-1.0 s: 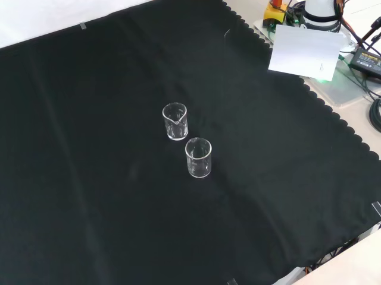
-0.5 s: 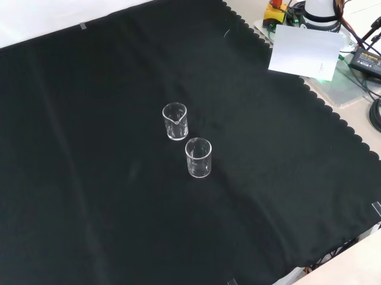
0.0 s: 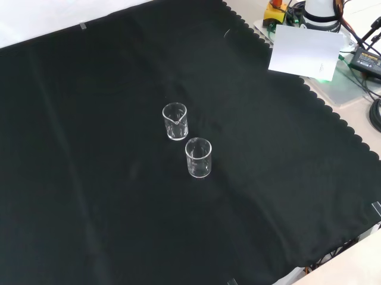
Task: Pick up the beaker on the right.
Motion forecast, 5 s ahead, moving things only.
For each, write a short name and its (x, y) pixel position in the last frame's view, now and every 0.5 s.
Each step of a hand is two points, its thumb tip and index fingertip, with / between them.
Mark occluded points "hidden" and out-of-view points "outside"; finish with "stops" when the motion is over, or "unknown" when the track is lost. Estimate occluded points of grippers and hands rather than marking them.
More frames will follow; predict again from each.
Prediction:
white five-fingered robot hand: outside outside (191, 23)/(148, 17) (189, 51)/(148, 49) (188, 67)/(146, 66) (186, 83)/(144, 84) (186, 94)/(145, 97) (189, 100)/(148, 105) (191, 104)/(150, 113) (192, 109)/(151, 120) (192, 113)/(151, 123)

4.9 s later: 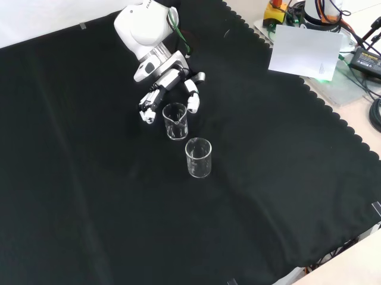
clear glass beaker: (176, 122) (176, 122) (176, 122) (176, 122) (176, 122) (176, 122) (175, 122) (176, 123) (174, 117) (175, 109) (178, 105)
white five-fingered robot hand: (192, 112)/(151, 122) (192, 116)/(152, 125) (191, 117)/(152, 127) (190, 119)/(153, 129) (190, 120)/(154, 130) (190, 122)/(155, 132) (189, 123)/(156, 132) (190, 125)/(163, 132) (189, 120)/(162, 126) (192, 113)/(163, 120) (195, 109)/(167, 116)

